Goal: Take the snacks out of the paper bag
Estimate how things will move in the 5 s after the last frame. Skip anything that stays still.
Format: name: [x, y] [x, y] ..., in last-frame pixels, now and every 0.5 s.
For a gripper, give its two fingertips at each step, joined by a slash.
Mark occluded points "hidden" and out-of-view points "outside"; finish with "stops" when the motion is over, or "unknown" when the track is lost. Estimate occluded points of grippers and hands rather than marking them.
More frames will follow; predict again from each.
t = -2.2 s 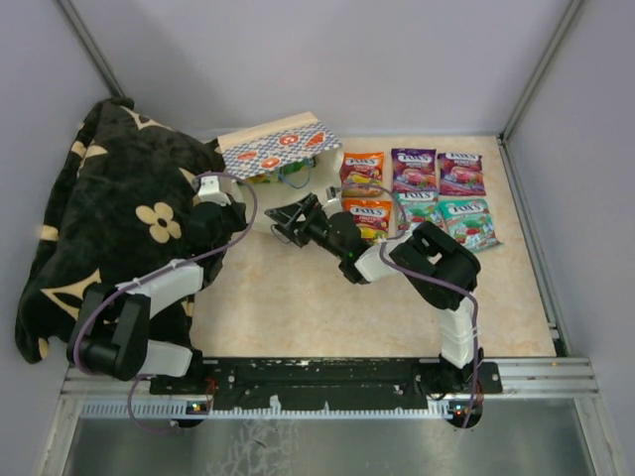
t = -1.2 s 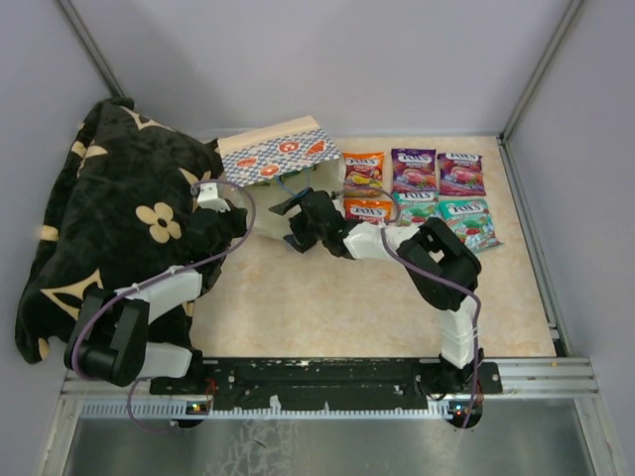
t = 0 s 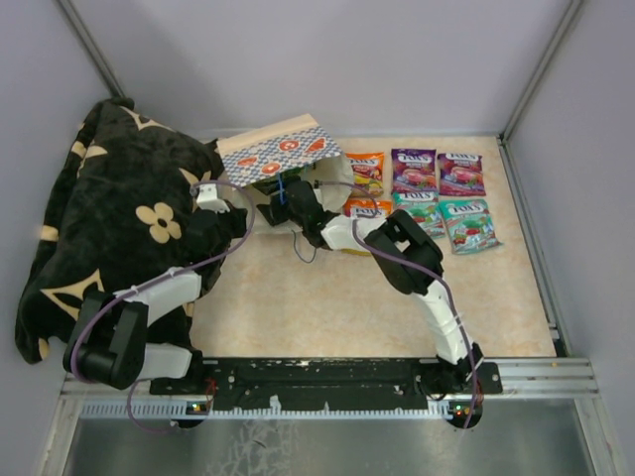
checkered paper bag: [284, 175] [282, 171] [279, 168] [273, 169] [272, 170] [270, 174] [271, 176] [273, 173] [277, 169] [272, 173] [267, 184]
green and yellow candy packet: [270, 172] hidden hidden hidden hidden [291, 218] [329, 265] [350, 311] stops
robot's left gripper: [247, 210]/[247, 210] [248, 214]/[248, 214] [251, 214]/[251, 214] [254, 224]/[254, 224] [248, 223]/[248, 223] [241, 222]/[241, 222] [239, 222]/[239, 222] [246, 219]/[246, 219] [253, 218]/[253, 218] [257, 218]/[257, 218] [259, 236]/[259, 236]
robot's right gripper: [254, 186]/[258, 205] [257, 170]/[262, 198] [258, 161]/[269, 187] [254, 173]/[258, 181] [269, 193]/[269, 194] [305, 217]/[305, 217] [336, 252]/[337, 252] [323, 247]/[348, 257] [272, 205]/[277, 214] [253, 180]/[260, 199] [256, 186]/[268, 209]

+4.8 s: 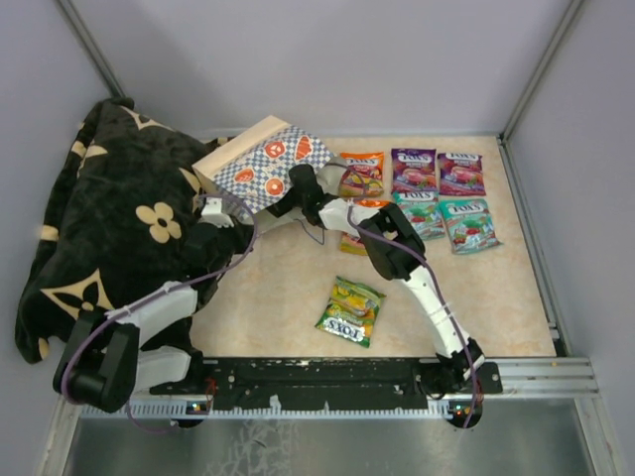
checkered paper bag: [268, 177] [264, 200] [256, 210] [277, 212] [305, 213] [306, 213] [304, 211] [319, 208] [309, 206] [283, 204] [264, 198]
green candy packet: hidden hidden hidden hidden [300, 232] [286, 230] [282, 223] [298, 215] [287, 211] [261, 218] [254, 216]
robot's left gripper: [256, 227]/[256, 227] [273, 262]/[273, 262] [271, 274]/[271, 274] [261, 273]/[261, 273] [264, 258]/[264, 258] [244, 254]/[244, 254] [230, 246]/[230, 246] [241, 223]/[241, 223] [233, 228]/[233, 228] [227, 247]/[227, 247] [229, 253]/[229, 253]
robot's right gripper: [253, 180]/[263, 202] [254, 207]/[270, 227] [253, 228]/[253, 228] [276, 242]/[276, 242] [290, 247]/[309, 250] [283, 256]/[311, 258] [282, 258]/[303, 259] [305, 255]/[328, 258] [298, 245]/[326, 246] [260, 219]/[290, 221] [261, 224]/[261, 224]

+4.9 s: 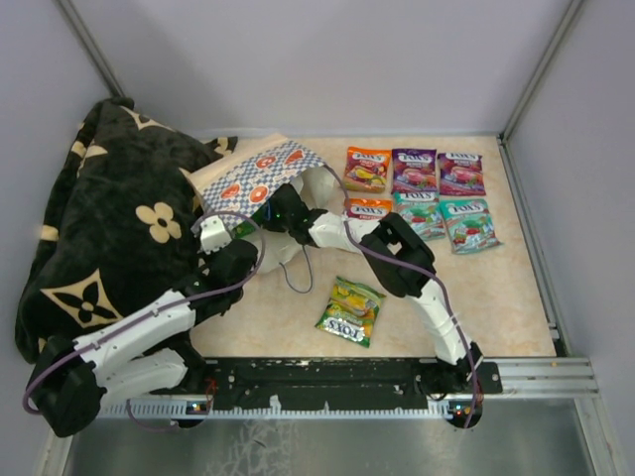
checkered paper bag: [265, 198] [258, 192] [270, 189] [280, 182] [273, 174] [268, 166] [269, 166] [266, 164] [263, 163] [262, 162] [268, 161]
green candy packet: [253, 215] [265, 231] [292, 290] [345, 310] [345, 317] stops
robot's left gripper: [228, 251]/[228, 251] [234, 244]/[234, 244] [235, 232]/[235, 232] [237, 204]/[237, 204] [218, 130]/[218, 130] [224, 120]/[224, 120] [221, 128]/[221, 128] [209, 131]/[209, 131] [212, 147]/[212, 147] [216, 156]/[216, 156] [181, 128]/[219, 129]
robot's right gripper: [262, 222]/[262, 222] [268, 253]/[268, 253] [306, 291]/[306, 291] [367, 306]/[368, 306] [340, 259]/[373, 258] [285, 234]/[320, 225] [290, 225]/[312, 225] [314, 190]/[315, 190] [306, 139]/[308, 139] [307, 161]/[311, 160] [321, 141]/[353, 144]

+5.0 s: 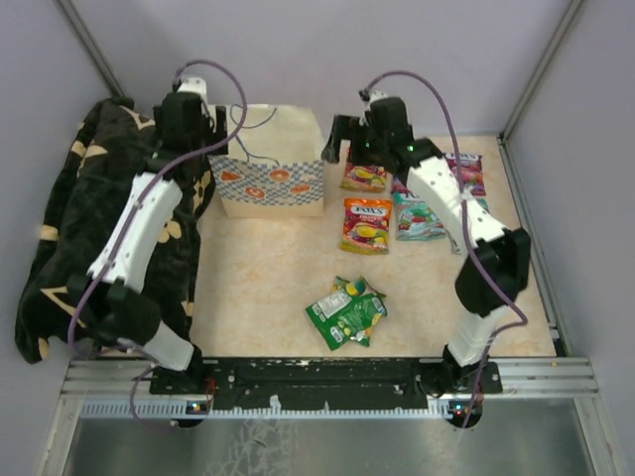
checkered paper bag: [269, 161] [269, 163] [269, 164] [274, 145] [280, 125] [282, 117] stops
green and yellow candy packet: [350, 311] [350, 311] [350, 311] [350, 311] [350, 311] [350, 311] [350, 311] [350, 311] [350, 311] [339, 307] [319, 296]
green candy packet: [345, 317] [345, 317] [345, 317] [345, 317] [339, 317] [326, 296] [295, 269] [286, 264] [286, 262] [271, 255] [249, 247]
robot's left gripper: [177, 138]/[217, 137] [176, 209]/[206, 201] [259, 241]/[287, 240] [276, 207]/[304, 204] [271, 172]/[297, 168] [240, 164]/[267, 156] [155, 183]/[180, 161] [241, 212]/[270, 205] [273, 266]/[300, 275] [250, 257]/[281, 258] [231, 249]/[263, 245]
robot's right gripper: [322, 155]/[354, 156] [324, 215]/[352, 205] [342, 239]/[373, 233] [353, 292]/[384, 290] [356, 303]/[364, 303] [326, 255]/[327, 255] [267, 266]/[285, 240] [330, 257]/[361, 247] [336, 312]/[367, 298] [321, 314]/[355, 308] [278, 239]/[306, 255]

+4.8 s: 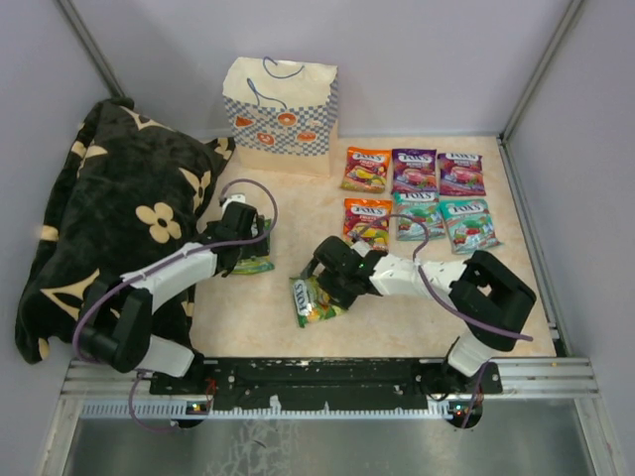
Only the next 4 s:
green and yellow candy packet: [320, 298] [316, 291] [312, 286] [310, 271] [308, 249] [307, 239] [307, 237] [306, 231] [309, 208]
green candy packet: [249, 247] [250, 247] [248, 247] [248, 245] [250, 242] [243, 231] [240, 225] stops
robot's left gripper: [230, 251]/[262, 246] [239, 251]/[270, 250] [241, 250]/[271, 249] [238, 252]/[267, 249] [238, 237]/[267, 234] [227, 230]/[255, 221] [226, 222]/[255, 212] [220, 192]/[251, 185] [212, 183]/[244, 176]
robot's right gripper: [303, 275]/[329, 296] [311, 290]/[333, 265] [312, 305]/[310, 273] [305, 294]/[308, 263] [285, 248]/[315, 238] [287, 216]/[317, 219] [290, 203]/[321, 204] [288, 241]/[316, 231] [290, 214]/[320, 209]

